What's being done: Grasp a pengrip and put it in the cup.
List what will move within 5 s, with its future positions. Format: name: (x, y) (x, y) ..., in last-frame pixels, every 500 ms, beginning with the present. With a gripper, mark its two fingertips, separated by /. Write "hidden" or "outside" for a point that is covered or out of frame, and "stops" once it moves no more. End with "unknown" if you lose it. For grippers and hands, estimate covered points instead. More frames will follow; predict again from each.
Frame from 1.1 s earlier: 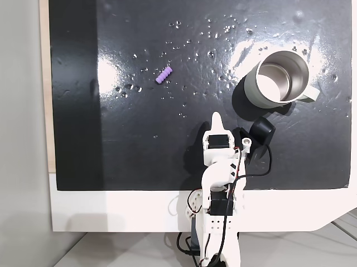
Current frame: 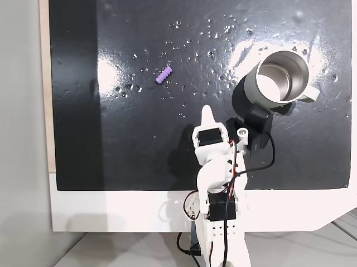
gripper: (209, 106)/(209, 106) (206, 68)/(206, 68) (185, 47)/(185, 46) (175, 56)/(169, 44) (168, 71)/(158, 55) (170, 81)/(160, 67) (169, 78)/(160, 67) (167, 77)/(167, 77) (167, 73)/(167, 73) (220, 74)/(220, 74) (280, 86)/(280, 86)

